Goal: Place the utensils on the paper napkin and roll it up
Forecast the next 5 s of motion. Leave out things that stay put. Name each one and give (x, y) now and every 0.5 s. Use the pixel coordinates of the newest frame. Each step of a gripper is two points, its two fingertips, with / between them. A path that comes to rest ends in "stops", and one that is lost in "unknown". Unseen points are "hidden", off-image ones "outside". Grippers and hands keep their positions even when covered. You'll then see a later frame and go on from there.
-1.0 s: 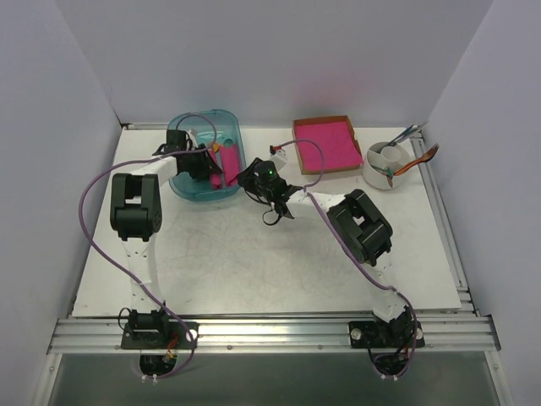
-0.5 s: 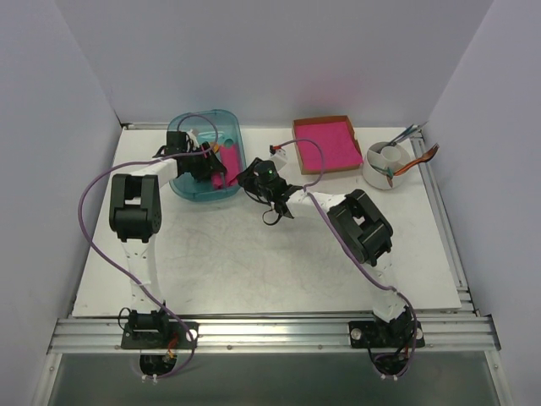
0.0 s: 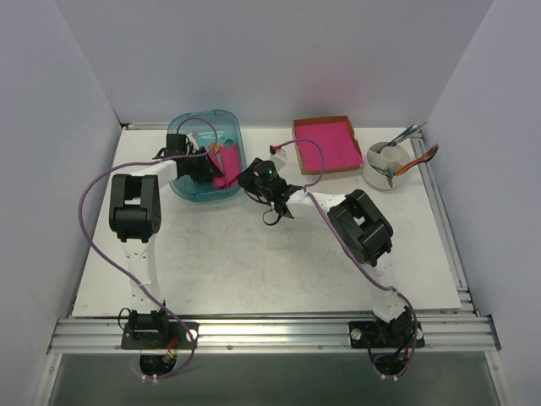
robot's left gripper: (217, 180)/(223, 176) (218, 181)/(225, 176) (218, 181)/(226, 176) (217, 181)/(228, 174) (216, 181)/(227, 174) (214, 180)/(230, 170) (214, 180)/(230, 170) (211, 181)/(229, 171) (206, 184)/(225, 174) (201, 191)/(221, 182) (195, 182)/(216, 174)

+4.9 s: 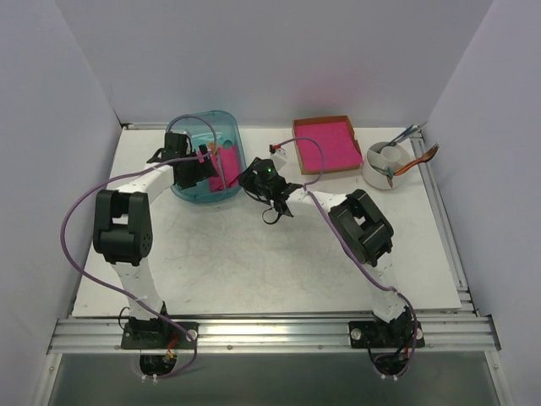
robot's left gripper: (196, 184)/(217, 175) (184, 174)/(204, 163) (201, 158)/(210, 154) (214, 166)/(215, 165) (212, 167)/(212, 167) (213, 169)/(213, 169) (212, 160)/(213, 159) (202, 149)/(210, 146) (193, 165)/(216, 159) (186, 192)/(208, 184) (178, 216)/(197, 213)
robot's right gripper: (240, 178)/(246, 181) (240, 178)/(246, 181) (242, 176)/(247, 179) (242, 175)/(248, 178) (242, 176)/(248, 178) (243, 175)/(248, 178) (243, 175)/(249, 178) (236, 165)/(259, 174) (253, 159)/(282, 164) (298, 171)/(330, 175) (320, 192)/(351, 197)

